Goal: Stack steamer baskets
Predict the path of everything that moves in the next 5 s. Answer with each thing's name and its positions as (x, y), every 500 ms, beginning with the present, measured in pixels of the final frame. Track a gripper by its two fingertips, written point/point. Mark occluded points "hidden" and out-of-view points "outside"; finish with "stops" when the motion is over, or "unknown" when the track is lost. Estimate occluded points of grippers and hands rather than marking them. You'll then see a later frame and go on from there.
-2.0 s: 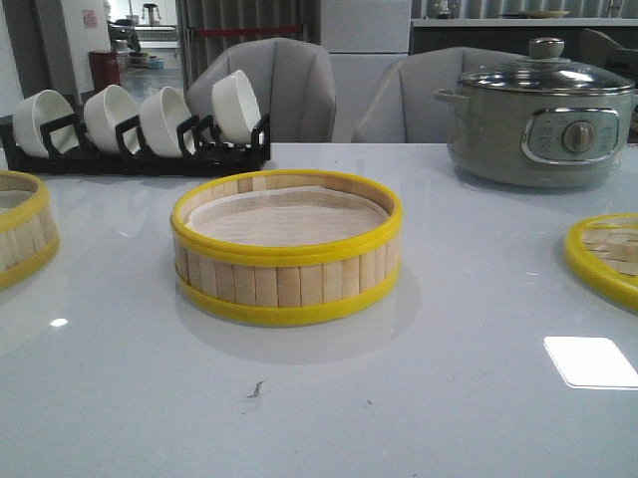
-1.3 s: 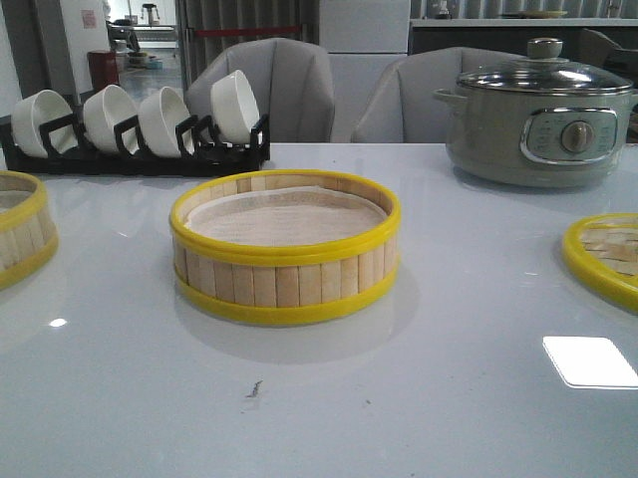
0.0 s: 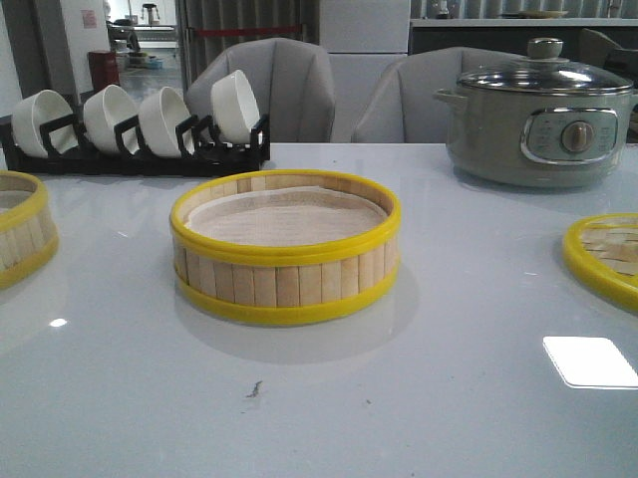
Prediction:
bamboo steamer basket with yellow rims: (0, 231) (0, 231) (0, 231) (0, 231) (0, 234) (60, 170) (208, 159) (277, 180) (279, 183) stops
robot's left gripper: outside outside outside/(62, 190) (47, 211)/(102, 205) (64, 224)/(78, 223) (120, 144)/(132, 144) (335, 123)/(349, 124) (386, 186)/(399, 189) (379, 182)/(407, 188) (376, 137)/(429, 147) outside

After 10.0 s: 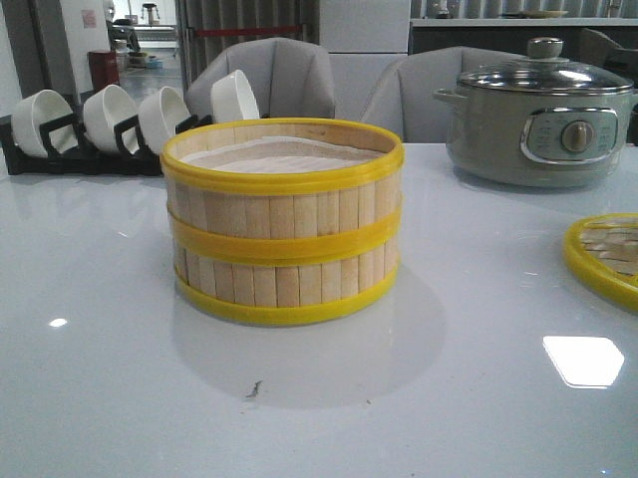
woven steamer lid with yellow rim: (636, 263) (636, 263) (636, 263) (636, 263) (636, 263) (549, 220) (434, 166) (320, 111) (288, 109) (282, 124) (281, 134)
robot's right gripper: outside outside outside outside outside outside outside outside (288, 37)/(313, 36) (285, 37)/(309, 35) (284, 45)/(309, 43)

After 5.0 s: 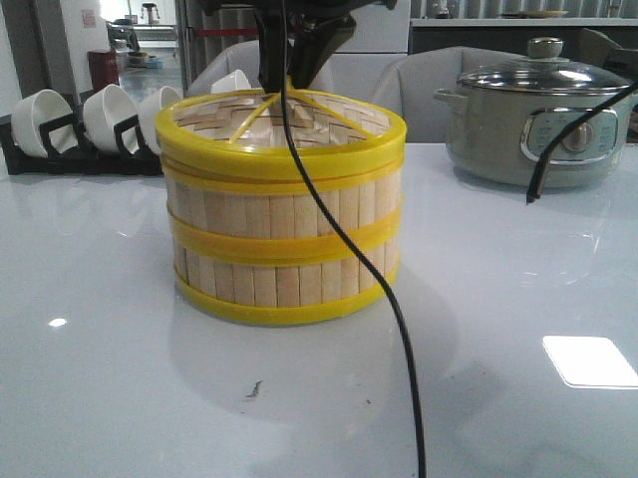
robot's right gripper: (284, 46)/(309, 44) (282, 47)/(306, 45) (273, 43)/(306, 42) outside outside outside outside stops

